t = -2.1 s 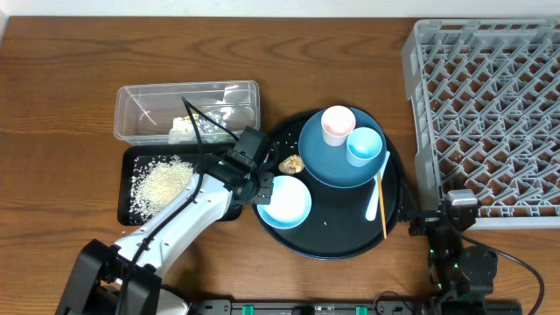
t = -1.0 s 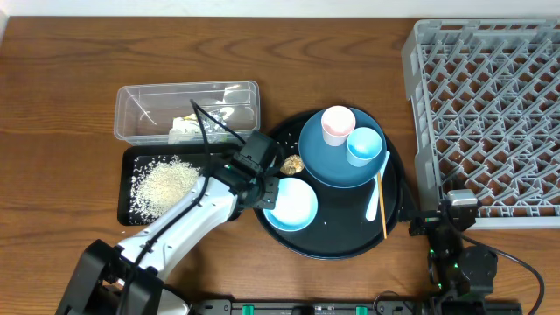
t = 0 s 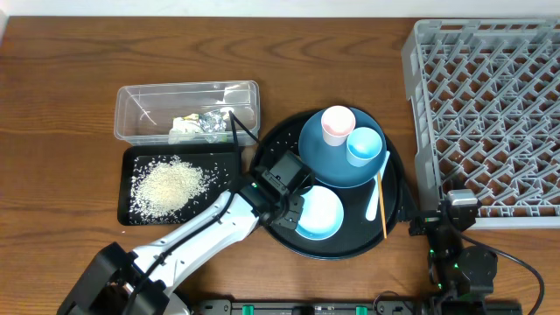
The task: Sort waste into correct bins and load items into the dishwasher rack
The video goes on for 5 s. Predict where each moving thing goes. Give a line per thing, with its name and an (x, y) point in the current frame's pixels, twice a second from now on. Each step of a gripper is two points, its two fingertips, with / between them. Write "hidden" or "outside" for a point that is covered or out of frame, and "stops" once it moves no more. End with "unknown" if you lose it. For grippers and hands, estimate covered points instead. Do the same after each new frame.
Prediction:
robot's left gripper: (285, 210)/(286, 210) (278, 203)/(283, 205) (274, 162)/(293, 169) (272, 163)/(292, 170) (268, 161)/(289, 168) (275, 157)/(296, 164) (277, 158)/(299, 165) (277, 159)/(300, 167) (282, 164)/(295, 168) (282, 156)/(295, 160) (233, 163)/(247, 165)

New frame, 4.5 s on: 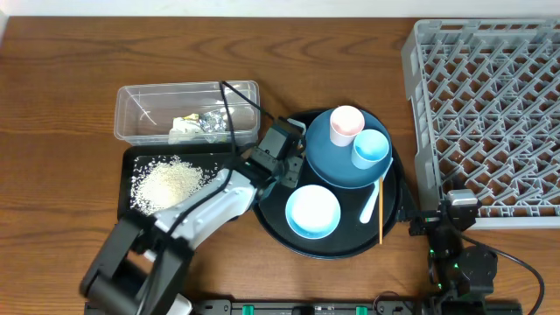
robot's left gripper: (282, 156)/(295, 160) (233, 163)/(247, 165) (175, 174)/(189, 170) (183, 182)/(196, 177) (179, 190)/(208, 179) (182, 177)/(208, 166) (210, 195)/(232, 190) (221, 207)/(258, 203) (219, 207)/(260, 203) (220, 204)/(261, 200) (257, 183)/(258, 183)

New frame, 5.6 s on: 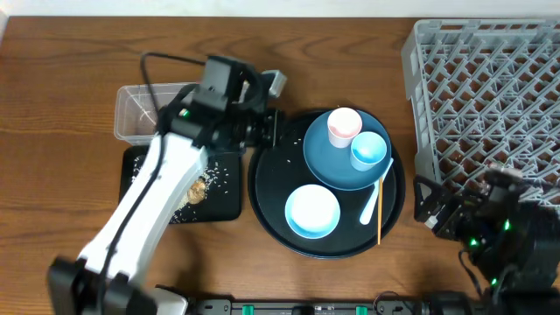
pink cup: (344, 128) (344, 128) (344, 128) (344, 128) (344, 128) (344, 128) (345, 128) (336, 120) (317, 108) (317, 115) (316, 121)
robot's left gripper: (295, 132)/(295, 132) (320, 124)/(327, 124) (312, 121)/(333, 121) (312, 127)/(332, 125) (321, 129)/(341, 127) (323, 128)/(340, 126) (329, 129)/(335, 129) (319, 117)/(320, 117) (295, 113)/(296, 113) (292, 118)/(292, 117) (291, 119)/(292, 119)
robot's right gripper: (418, 178)/(461, 191) (412, 182)/(457, 196) (409, 190)/(454, 203) (409, 192)/(454, 205) (407, 196)/(452, 208) (406, 199)/(450, 212) (406, 199)/(450, 212) (406, 199)/(450, 212) (388, 198)/(417, 193) (359, 216)/(372, 185) (357, 178)/(358, 137)

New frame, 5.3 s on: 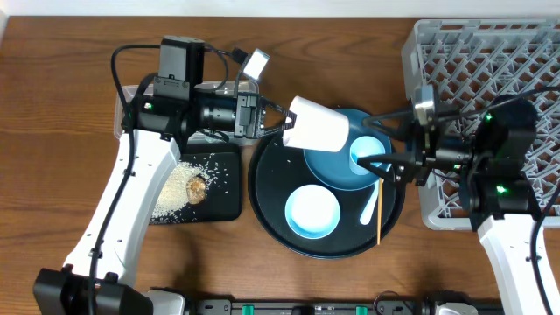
pink cup: (315, 125) (336, 127) (341, 126) (340, 127) (339, 127) (338, 124) (367, 113) (421, 96) (495, 74) (514, 71) (515, 71)
robot's left gripper: (299, 121)/(299, 121) (316, 119)/(317, 119) (325, 119)/(325, 119) (325, 120)/(325, 120) (325, 121)/(325, 121) (322, 118)/(323, 118) (275, 92)/(276, 92) (258, 103)/(259, 102) (237, 122)/(237, 122) (204, 133)/(233, 119) (197, 135)/(234, 118)
robot's right gripper: (359, 158)/(362, 124) (362, 147)/(370, 118) (360, 152)/(362, 119) (349, 157)/(350, 125) (338, 149)/(340, 127) (338, 145)/(340, 125) (367, 135)/(370, 116) (421, 110)/(423, 101) (496, 86)/(499, 79) (508, 89)/(510, 81) (507, 89)/(510, 81)

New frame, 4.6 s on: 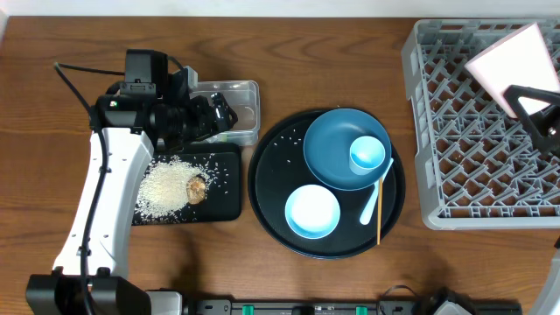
pink cup: (515, 71) (515, 71) (494, 84) (467, 100) (474, 122) (472, 124) (468, 127) (463, 128) (458, 128) (457, 130) (459, 133)
robot's right gripper: (507, 89)/(510, 81) (507, 89)/(510, 81) (477, 87)/(477, 79) (458, 112)/(471, 118) (462, 142)/(486, 149) (456, 144)/(482, 148) (459, 135)/(485, 140) (454, 133)/(477, 138) (450, 134)/(472, 138) (450, 136)/(472, 140) (449, 139)/(471, 144)

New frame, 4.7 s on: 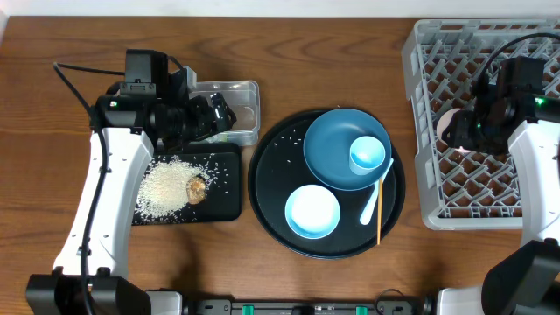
pink cup: (457, 130) (460, 135) (463, 140) (466, 145) (464, 142) (461, 140) (452, 151) stops
robot's right gripper: (449, 137)/(472, 141) (449, 141)/(471, 146) (458, 146)/(480, 152) (456, 151)/(478, 158) (454, 145)/(476, 151) (451, 137)/(479, 145) (447, 136)/(478, 146) (441, 122)/(482, 134) (424, 135)/(450, 143) (423, 149)/(448, 155) (407, 134)/(431, 135)

